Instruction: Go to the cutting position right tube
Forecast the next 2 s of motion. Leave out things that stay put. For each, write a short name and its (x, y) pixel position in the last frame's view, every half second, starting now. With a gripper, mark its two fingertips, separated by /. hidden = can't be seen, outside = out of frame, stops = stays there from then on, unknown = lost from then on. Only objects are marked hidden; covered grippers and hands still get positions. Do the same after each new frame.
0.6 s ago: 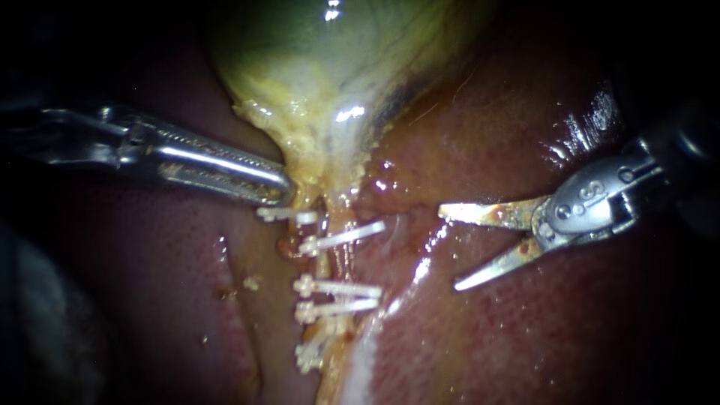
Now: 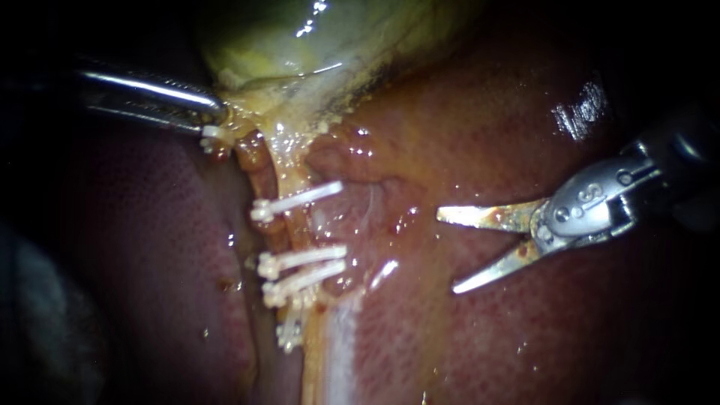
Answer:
right gripper: (438, 214)/(453, 290) (385, 213)/(384, 280) (332, 213)/(315, 269) (289, 218)/(269, 268) (252, 222)/(241, 275)

